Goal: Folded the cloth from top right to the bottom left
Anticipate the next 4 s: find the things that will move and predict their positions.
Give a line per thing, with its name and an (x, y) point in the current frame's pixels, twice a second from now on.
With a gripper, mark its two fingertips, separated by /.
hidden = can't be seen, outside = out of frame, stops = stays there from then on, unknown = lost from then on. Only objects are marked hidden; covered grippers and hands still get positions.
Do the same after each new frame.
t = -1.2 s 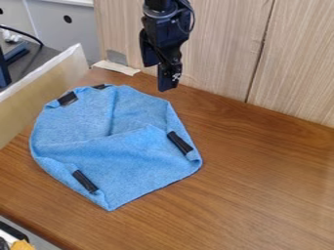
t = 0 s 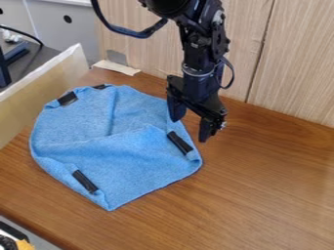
blue cloth with black tape: (112, 145) (112, 145) (112, 145) (112, 144) (112, 142) (106, 139) (93, 136) (86, 138) (85, 139)
black robot gripper: (175, 121)/(203, 141) (174, 128)/(198, 145) (174, 135)/(187, 144) (174, 130)/(180, 134) (172, 119)/(178, 123) (150, 95)/(155, 98) (100, 84)/(105, 87) (62, 111)/(67, 114) (49, 126)/(58, 134)

